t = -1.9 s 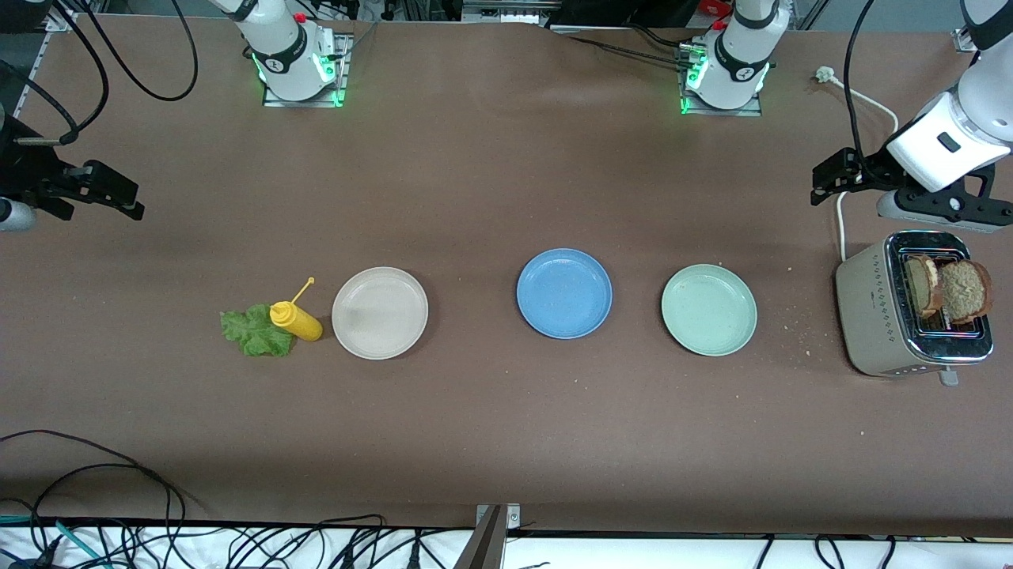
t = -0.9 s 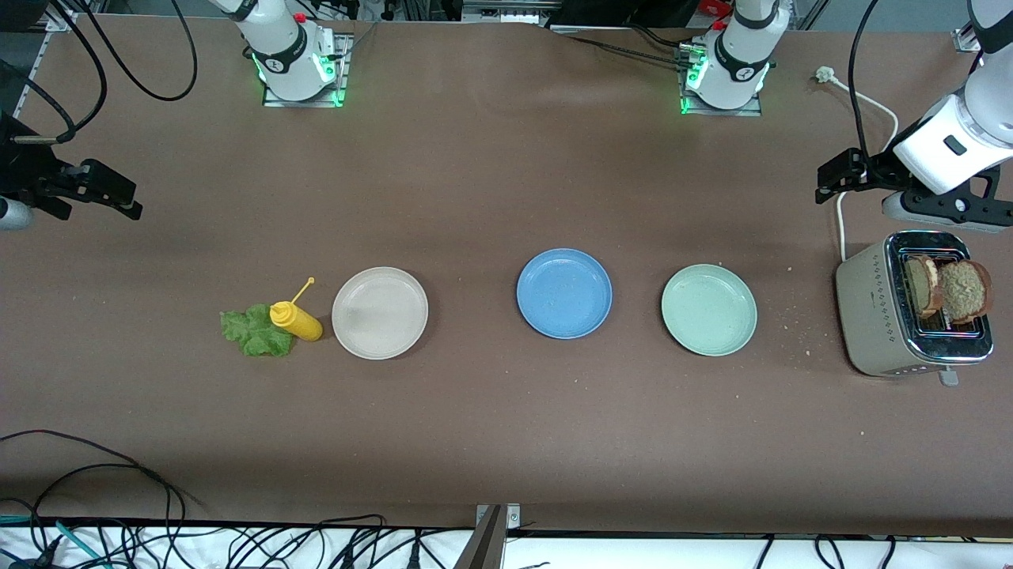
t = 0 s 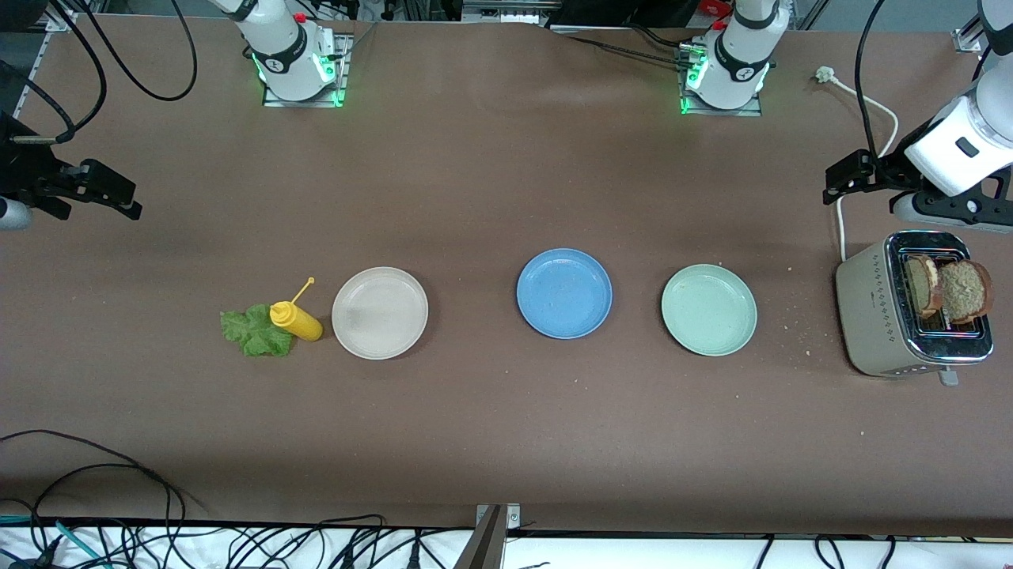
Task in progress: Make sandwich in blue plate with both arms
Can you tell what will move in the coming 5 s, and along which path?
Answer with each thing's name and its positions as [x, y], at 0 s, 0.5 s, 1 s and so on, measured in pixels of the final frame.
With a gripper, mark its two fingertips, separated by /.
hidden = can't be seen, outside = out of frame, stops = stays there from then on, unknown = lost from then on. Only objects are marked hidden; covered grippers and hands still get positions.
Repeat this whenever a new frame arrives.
robot's left gripper: [827, 198]/[888, 206] [827, 198]/[888, 206] [827, 197]/[888, 206] [827, 197]/[888, 206] [827, 198]/[888, 206] [831, 198]/[892, 206] [833, 198]/[894, 206] [849, 200]/[912, 206] [913, 243]/[981, 247] [908, 284]/[961, 290] [918, 289]/[932, 290]

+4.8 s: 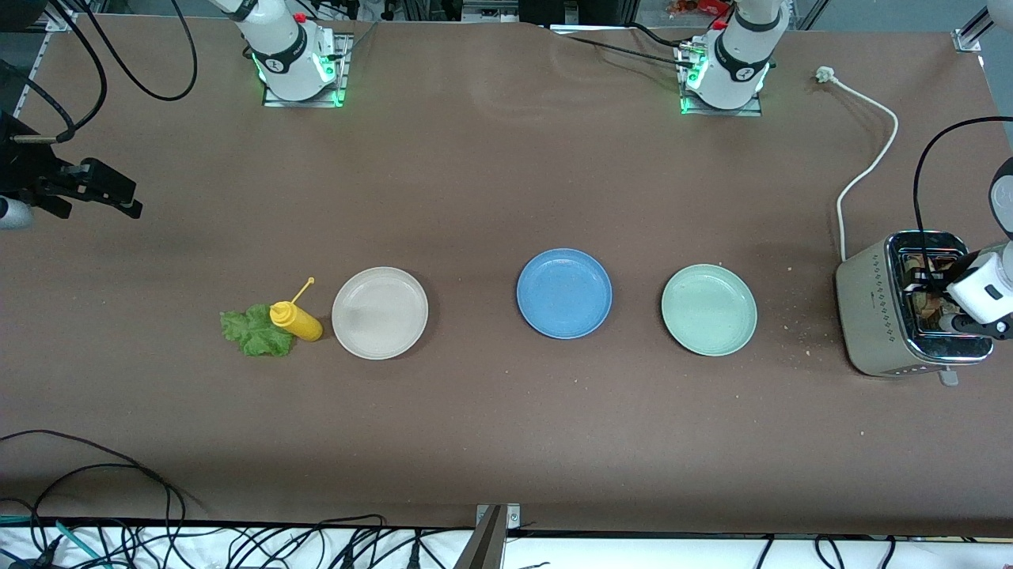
slice of bread: [921, 288] [925, 286] [908, 277] [799, 266] [689, 254] [594, 267] [568, 281] [566, 288] stops
robot's left gripper: [906, 288]/[936, 292] [925, 286]/[932, 287] [953, 265]/[958, 266] [882, 247]/[887, 249] [708, 246]/[711, 248] [607, 269]/[609, 270] [581, 288]/[583, 289] [578, 294]/[582, 296] [606, 306]/[620, 317] [654, 307]/[680, 330] [713, 296]/[753, 320]

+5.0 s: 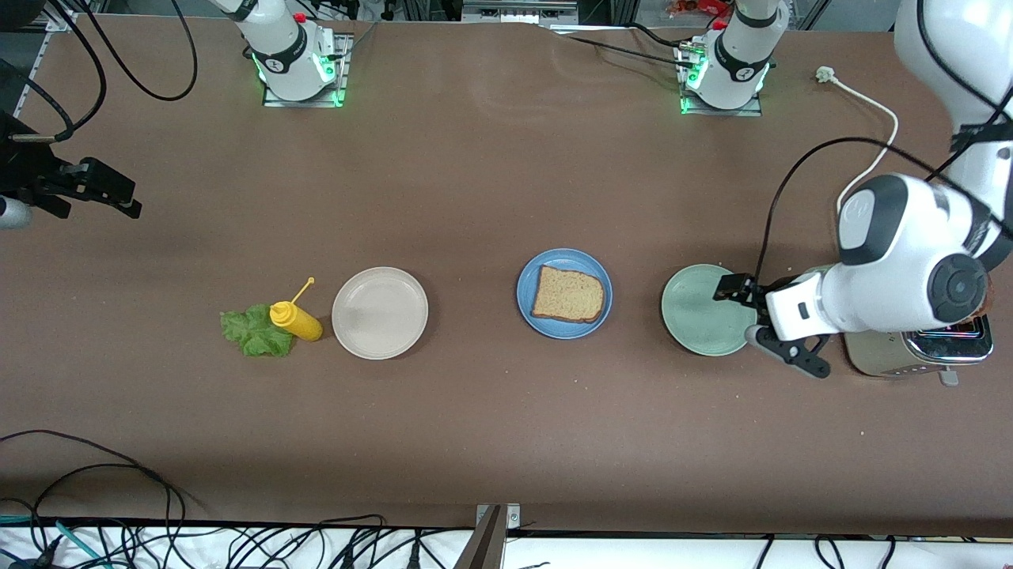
robot's left gripper: [719, 294]/[759, 318] [782, 254]/[840, 274] [823, 236]/[889, 249] [824, 222]/[889, 231] stops
robot's right gripper: [69, 212]/[135, 212] [70, 212]/[135, 212] [70, 212]/[135, 212] [69, 212]/[135, 212] [69, 212]/[134, 212] [76, 218]/[139, 220] [113, 261]/[170, 262] [147, 312]/[201, 310] [178, 344]/[227, 341] [207, 359]/[252, 355] [225, 350]/[266, 346]

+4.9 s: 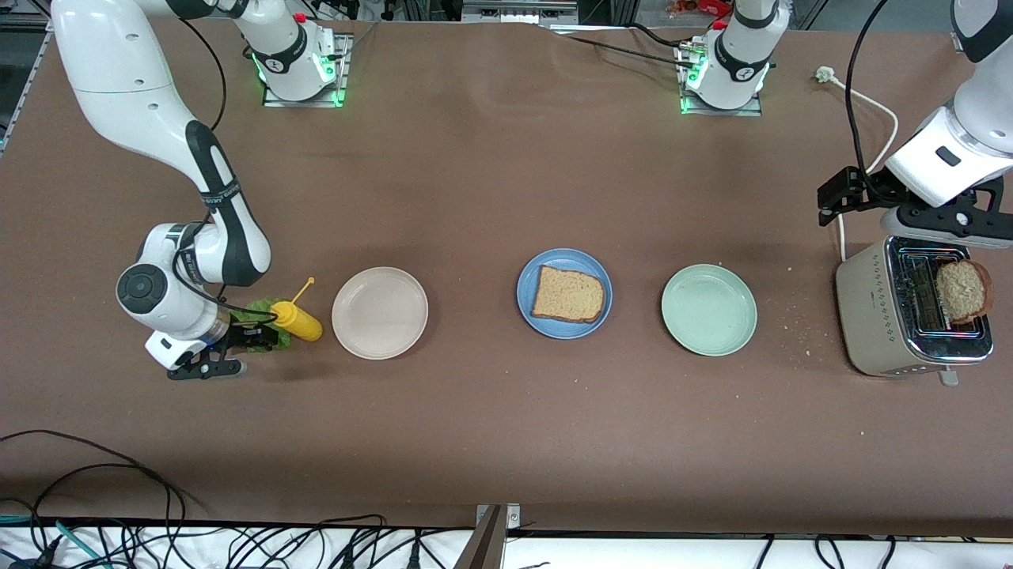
green lettuce leaf: [256, 329] [256, 326] [254, 323] [251, 317] [243, 302] [230, 281] [235, 256] [332, 249] [451, 251] [539, 257] [565, 267]
robot's right gripper: [223, 350]/[266, 346] [234, 352]/[260, 348] [244, 352]/[246, 351] [240, 349]/[242, 348] [228, 334]/[229, 334] [213, 312]/[214, 312] [212, 290]/[214, 289] [307, 284]/[309, 284] [438, 281]/[440, 282] [525, 279]/[527, 280] [550, 283]/[551, 283]

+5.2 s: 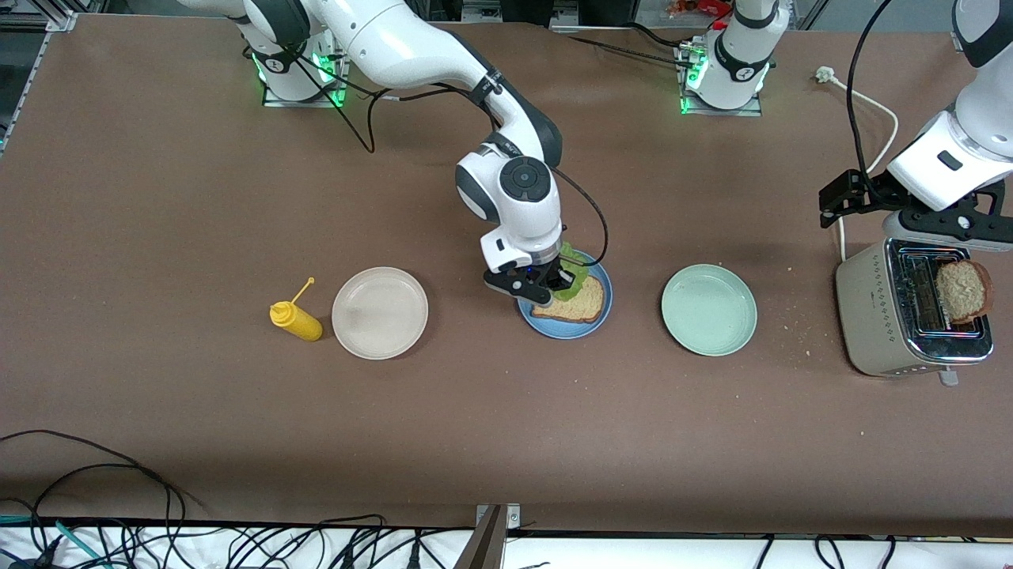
green lettuce leaf: [562, 272] [562, 279] [570, 289] stops
robot's right gripper: [543, 289]/[544, 290] [545, 297]/[546, 298] [552, 308]/[554, 308] [542, 313]/[552, 316] [524, 314]/[564, 321] [467, 324]/[514, 326] [384, 312]/[433, 299] [311, 301]/[352, 269] [246, 310]/[272, 266] [224, 316]/[237, 269] [239, 328]/[243, 282]

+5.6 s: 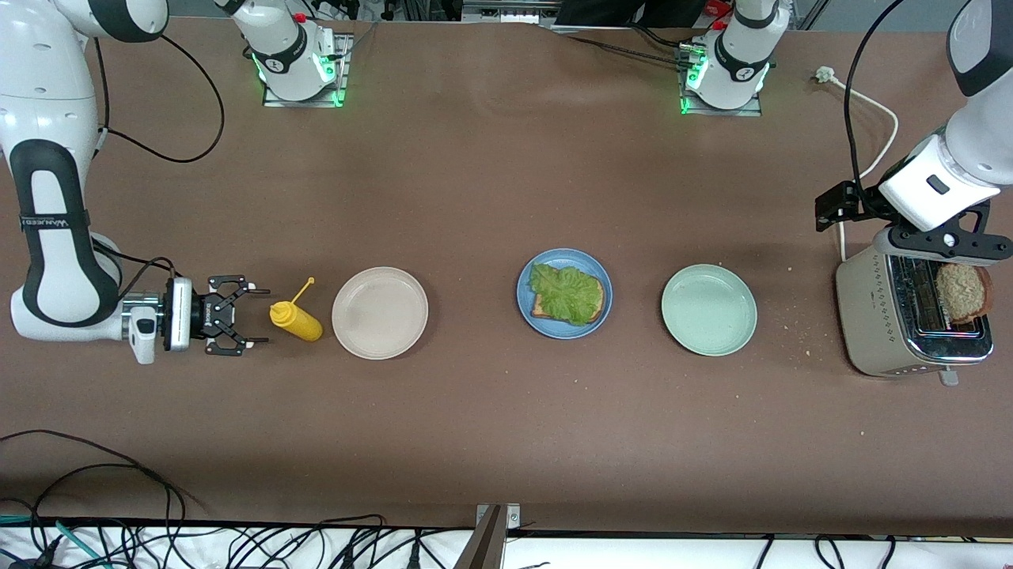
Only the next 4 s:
yellow mustard bottle: [296, 319] [296, 319] [296, 320] [295, 329] [294, 339] [305, 345] [340, 337] [399, 316] [434, 283]
robot's right gripper: [267, 336]/[268, 293] [285, 341]/[286, 298] [307, 350]/[308, 308] [316, 341]/[316, 322] [312, 346]/[313, 337] [305, 351]/[306, 343] [322, 344]/[324, 336] [361, 323]/[363, 315] [393, 283]/[396, 275]

